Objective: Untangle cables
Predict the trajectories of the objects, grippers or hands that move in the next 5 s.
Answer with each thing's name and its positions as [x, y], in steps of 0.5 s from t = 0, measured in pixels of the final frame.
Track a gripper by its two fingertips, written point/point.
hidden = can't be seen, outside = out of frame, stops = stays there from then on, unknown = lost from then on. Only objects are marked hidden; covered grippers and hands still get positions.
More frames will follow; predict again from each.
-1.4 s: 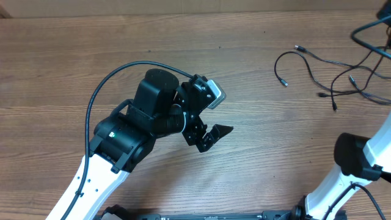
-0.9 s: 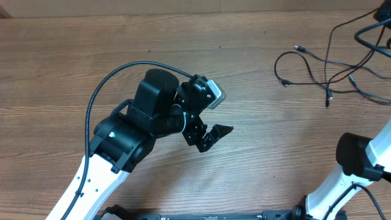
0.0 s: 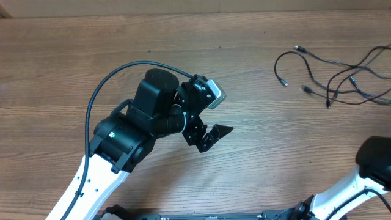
black USB cable: [363, 89] [361, 103] [360, 116] [358, 130] [359, 132] [362, 134] stops
robot's left gripper: [211, 99]/[231, 129] [211, 99]/[231, 129] [211, 99]/[231, 129] [211, 99]/[231, 129] [211, 99]/[231, 129] [211, 99]/[231, 129] [211, 99]/[231, 129] [210, 101]/[230, 131] [185, 102]/[210, 129] [148, 110]/[178, 131] [127, 124]/[157, 132]
robot's right gripper: outside outside outside outside [311, 49]/[336, 67] [274, 50]/[300, 62] stops

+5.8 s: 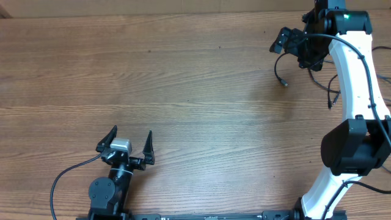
robot's right gripper: [273, 50]/[299, 62] [272, 50]/[299, 62] [273, 50]/[299, 62] [272, 47]/[299, 59] [255, 38]/[285, 45] [262, 28]/[294, 35] [262, 64]/[291, 69] [266, 90]/[293, 92] [270, 117]/[298, 118] [276, 120]/[304, 120] [272, 125]/[304, 120]

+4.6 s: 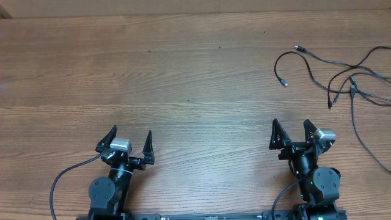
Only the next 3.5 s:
robot's right gripper: [277, 121]/[305, 121] [271, 126]/[303, 120] stops

